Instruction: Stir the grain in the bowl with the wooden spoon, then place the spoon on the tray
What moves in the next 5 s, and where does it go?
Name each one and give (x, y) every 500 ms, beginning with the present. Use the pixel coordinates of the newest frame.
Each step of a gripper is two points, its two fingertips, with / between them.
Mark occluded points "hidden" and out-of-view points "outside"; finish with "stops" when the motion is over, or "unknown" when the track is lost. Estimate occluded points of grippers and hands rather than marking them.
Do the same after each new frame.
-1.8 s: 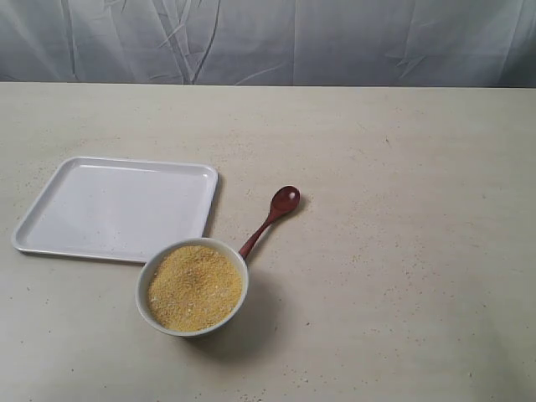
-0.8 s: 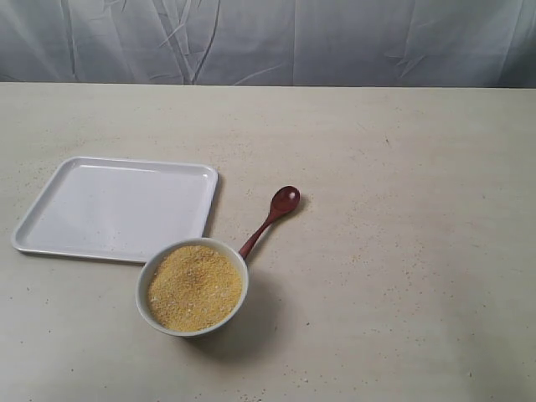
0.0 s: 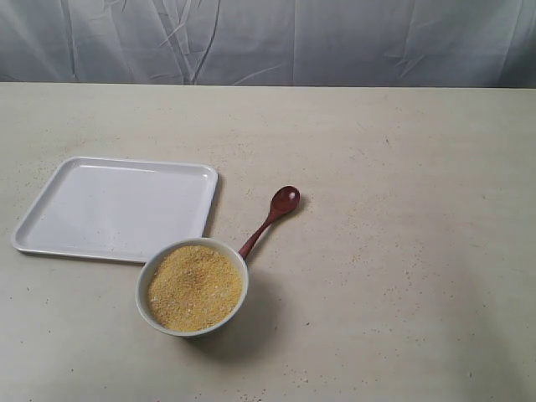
dark red wooden spoon: (271, 218) (271, 218) (271, 218) (271, 218) (278, 201) (256, 179) (196, 198) (196, 217) (192, 224) (205, 205) (240, 195)
robot's right gripper: outside (455, 118)/(455, 118) (297, 196)/(297, 196) (266, 238)/(256, 222) (263, 234)/(260, 229) (245, 138)/(248, 133) (163, 198)/(170, 196) (197, 208)/(204, 208) (195, 224)/(211, 225) (171, 216)/(218, 214) (223, 154)/(264, 159)

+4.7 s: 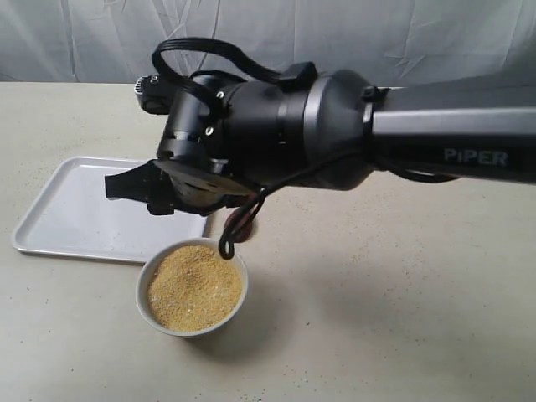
dark red wooden spoon: (219, 194) (253, 195) (258, 195) (257, 196) (252, 202) (251, 203) (249, 195) (222, 198) (183, 235) (173, 256) (179, 257)
robot's right gripper: (170, 196)/(218, 191) (259, 152)/(296, 159) (255, 183)/(289, 188) (246, 201)/(259, 202) (238, 154)/(239, 154) (231, 200)/(264, 198) (249, 202)/(256, 202) (215, 149)/(222, 149) (174, 222)/(181, 221) (167, 241)/(175, 239) (164, 237)/(196, 224)

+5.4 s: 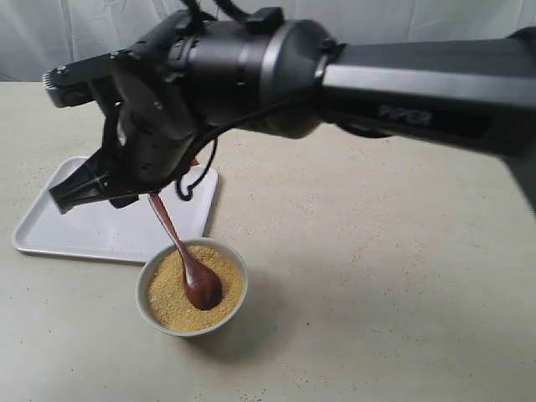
dark red wooden spoon: (183, 257) (183, 257) (183, 257) (185, 257) (193, 241) (172, 196) (174, 205) (183, 229) (193, 253) (195, 258) (195, 258)
robot's right gripper: (120, 197)/(153, 179) (146, 201)/(175, 184) (126, 197)/(153, 176) (154, 220)/(174, 198) (172, 196)/(176, 192) (121, 139)/(129, 137) (177, 137)/(183, 137) (176, 184)/(182, 185) (163, 182)/(197, 191) (185, 190)/(217, 195) (212, 172)/(224, 181)

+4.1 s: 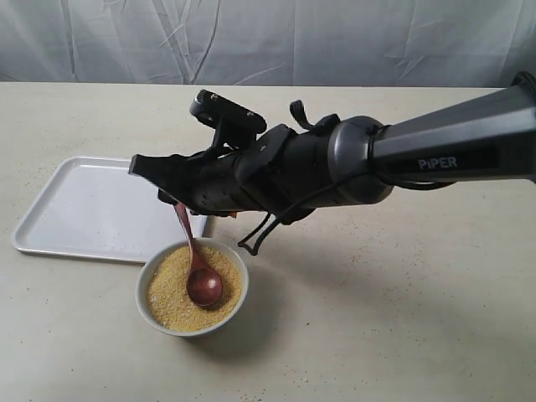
dark red wooden spoon: (195, 258) (195, 258) (195, 258) (195, 258) (198, 227) (203, 168) (167, 196) (176, 211) (195, 235) (205, 252) (205, 252)
robot's right gripper: (161, 185)/(195, 193) (209, 183)/(234, 186) (201, 178)/(221, 193) (172, 204)/(196, 216) (167, 213)/(171, 215) (161, 118)/(165, 120) (117, 168)/(122, 163) (121, 172)/(127, 169) (175, 201)/(188, 207) (189, 197)/(215, 208) (290, 213)/(309, 203)

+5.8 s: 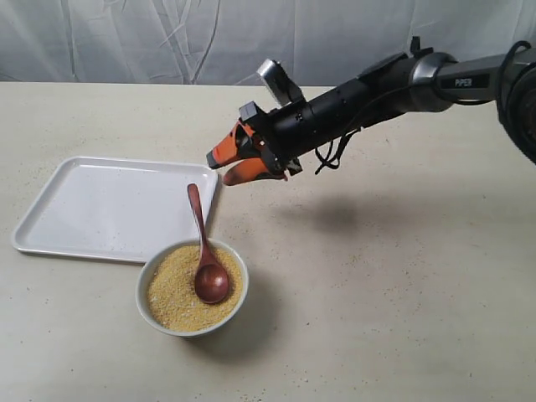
dark red wooden spoon: (205, 252) (205, 252) (190, 212) (175, 192) (165, 204) (154, 217) (152, 227) (159, 238) (158, 252) (147, 261) (151, 201)
robot's right gripper: (209, 164)/(230, 179) (178, 194)/(199, 209) (178, 183)/(181, 186) (177, 121)/(181, 122) (120, 185)/(123, 180) (98, 207)/(102, 202) (119, 209)/(123, 204) (123, 173)/(127, 168) (93, 174)/(97, 168) (92, 231)/(97, 226) (102, 161)/(108, 156)

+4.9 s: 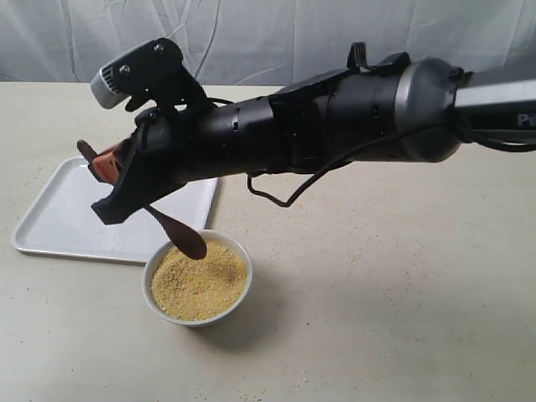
dark red wooden spoon: (150, 209) (154, 169) (158, 130) (143, 118) (179, 144) (151, 173) (139, 187) (146, 199) (150, 207) stops
robot's right gripper: (93, 171)/(98, 166) (124, 204)/(129, 199) (129, 137)/(135, 133) (106, 55)/(112, 54) (128, 100)/(132, 100) (105, 149)/(109, 147) (86, 165)/(91, 163) (111, 177)/(145, 163) (182, 127)/(183, 127) (283, 125)/(283, 125) (465, 141)/(466, 141)

